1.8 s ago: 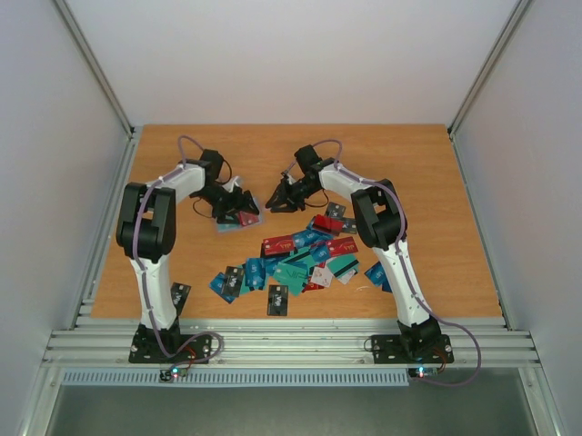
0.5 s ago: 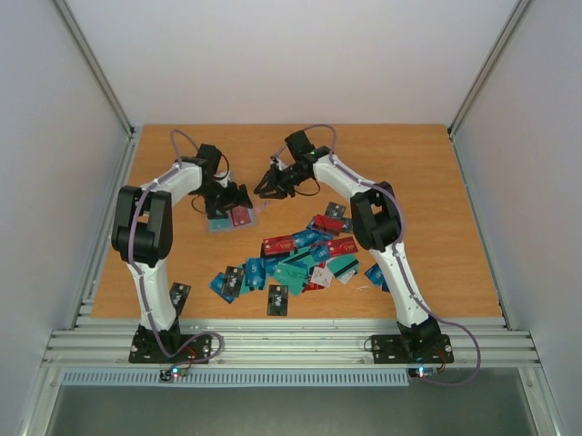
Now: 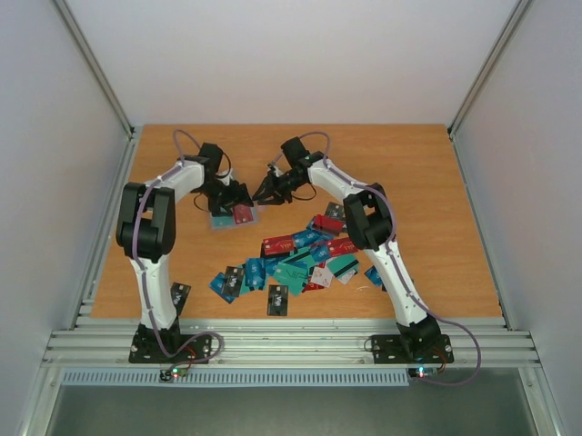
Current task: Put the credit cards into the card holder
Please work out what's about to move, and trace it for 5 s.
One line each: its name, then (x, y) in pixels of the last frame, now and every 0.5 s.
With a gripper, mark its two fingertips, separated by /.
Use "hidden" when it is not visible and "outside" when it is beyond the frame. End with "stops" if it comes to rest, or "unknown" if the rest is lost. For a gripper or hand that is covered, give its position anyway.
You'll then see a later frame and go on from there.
translucent card holder: (235, 216) (244, 216) (248, 217) (251, 217) (251, 217) (251, 217) (250, 217) (250, 217) (251, 217) (255, 216) (261, 215)
red VIP card: (242, 213) (252, 213) (256, 214) (259, 216) (259, 216) (260, 216) (260, 216) (260, 216) (260, 216) (263, 216) (269, 215)
robot's left gripper: (234, 213)/(254, 206) (244, 213)/(260, 207) (255, 217)/(272, 212) (249, 213)/(270, 208) (254, 211)/(267, 207) (256, 211)/(263, 209) (255, 211)/(259, 211) (254, 216)/(258, 216) (254, 217)/(258, 216) (258, 216)/(261, 215) (266, 215)/(269, 213)
robot's right gripper: (253, 201)/(257, 202) (255, 204)/(259, 205) (267, 210)/(271, 211) (270, 208)/(274, 209) (270, 206)/(275, 207) (272, 206)/(276, 208) (270, 203)/(275, 204) (270, 205)/(274, 206) (266, 209)/(272, 211) stops

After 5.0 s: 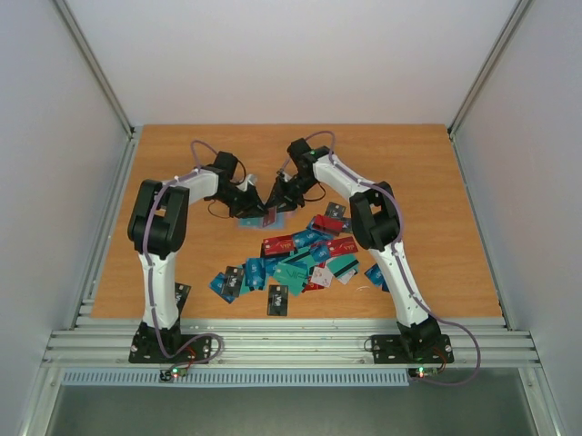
red VIP card: (269, 215) (260, 215) (254, 215) (250, 215) hidden (249, 215) stops
robot's left gripper: (266, 215)/(269, 213) (255, 213)/(263, 207) (229, 213)/(239, 205) (223, 218)/(234, 210) (255, 240)/(268, 239) (270, 277)/(281, 277) (275, 282)/(285, 283) (279, 288)/(288, 290) (281, 284)/(291, 285) (283, 282)/(293, 284) (286, 291)/(296, 293)
robot's right gripper: (265, 210)/(270, 211) (259, 205)/(264, 207) (246, 208)/(251, 210) (248, 206)/(253, 206) (285, 239)/(292, 238) (307, 269)/(316, 268) (311, 294)/(320, 293) (308, 297)/(318, 297) (306, 305)/(316, 304) (308, 309)/(318, 308) (308, 310)/(318, 309)

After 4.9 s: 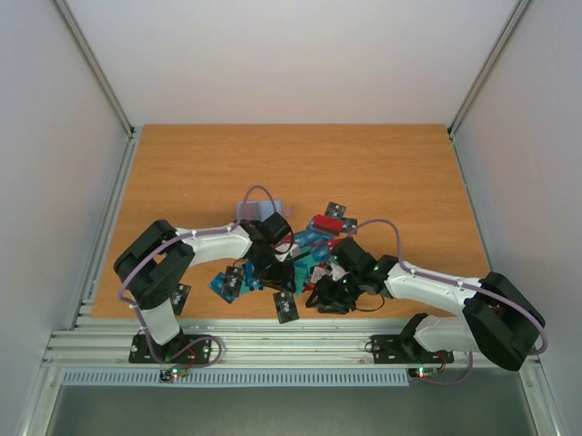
black VIP card: (286, 307) (286, 308) (286, 308) (286, 308) (286, 309) (286, 309) (286, 309) (285, 306) (284, 294) (287, 246) (290, 198)
robot's left gripper: (285, 290)/(296, 292) (288, 289)/(298, 292) (281, 287)/(291, 290) (280, 297)/(290, 300) (285, 300)/(294, 303) (286, 302)/(295, 304) (286, 303)/(296, 305) (286, 303)/(295, 305) (280, 280)/(298, 286) (234, 230)/(265, 236) (242, 206)/(260, 203)
robot's right gripper: (308, 309)/(318, 308) (307, 313)/(317, 313) (304, 323)/(317, 322) (299, 330)/(311, 326) (292, 328)/(304, 324) (288, 327)/(298, 324) (289, 324)/(295, 322) (291, 320)/(292, 320) (286, 309)/(286, 309) (286, 280)/(286, 280) (294, 216)/(294, 216)

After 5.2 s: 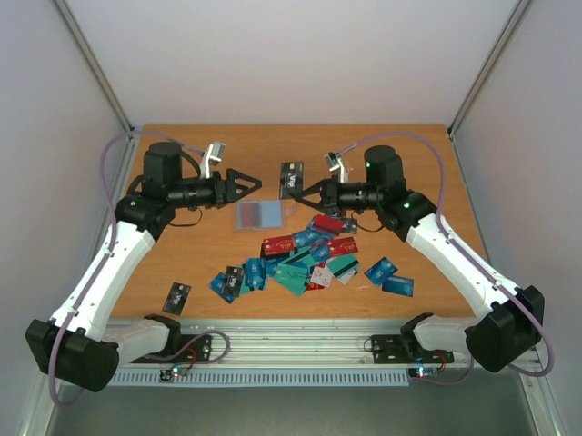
black VIP card: (291, 180) (282, 166) (277, 163) (269, 171) (260, 179) (254, 198) (252, 205) stops
robot's left gripper: (249, 190)/(261, 185) (263, 166)/(264, 162) (272, 159)/(272, 157) (272, 163)/(272, 163) (258, 175)/(258, 175) (252, 196)/(252, 196) (251, 202)/(251, 202) stops
robot's right gripper: (296, 199)/(296, 199) (291, 187)/(291, 187) (287, 183)/(287, 183) (282, 179)/(283, 178) (274, 184)/(281, 186) (270, 198)/(276, 200) (268, 203)/(274, 204) (274, 210)/(280, 212) stops

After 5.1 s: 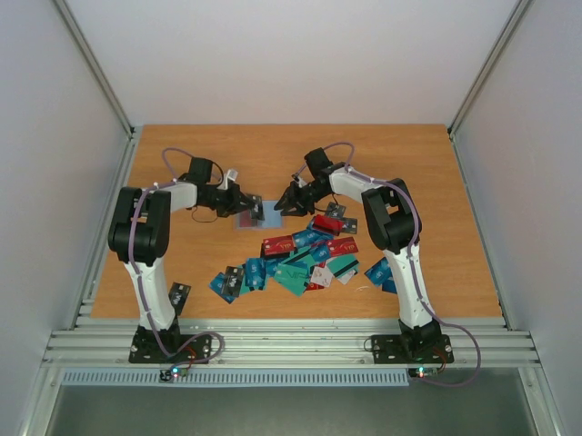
robot's left gripper: (254, 205)/(254, 205) (254, 210)/(254, 210) (255, 211)/(255, 211) (256, 211)/(256, 211) (258, 211)/(258, 211) (262, 211)/(262, 211) (259, 212)/(266, 206) (249, 211)/(265, 202) (249, 215)/(262, 209) (256, 213)/(268, 208) (250, 215)/(262, 212)

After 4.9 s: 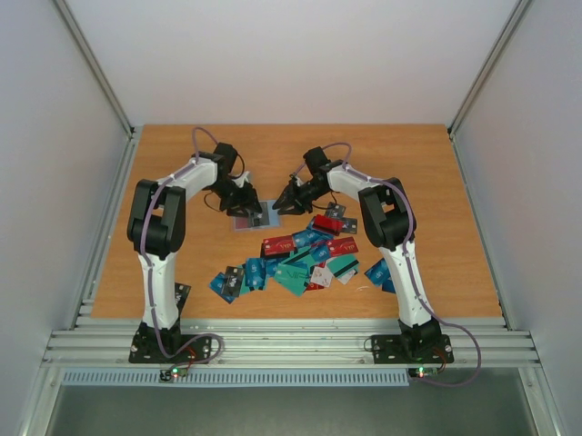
translucent card holder: (257, 215) (257, 215) (258, 215) (261, 215) (259, 215) (259, 215) (259, 215) (260, 213) (264, 210) (267, 211) (270, 212)
black VIP card: (259, 214) (262, 214) (266, 213) (270, 213) (269, 213) (269, 213) (270, 213) (271, 213) (272, 213) hidden hidden
robot's left gripper: (250, 215)/(262, 212) (255, 216)/(267, 212) (259, 216)/(271, 212) (261, 214)/(273, 208) (227, 209)/(241, 202) (230, 225)/(243, 216) (235, 222)/(246, 213) (237, 221)/(249, 213) (244, 211)/(257, 204) (250, 206)/(262, 200) (259, 198)/(271, 193)

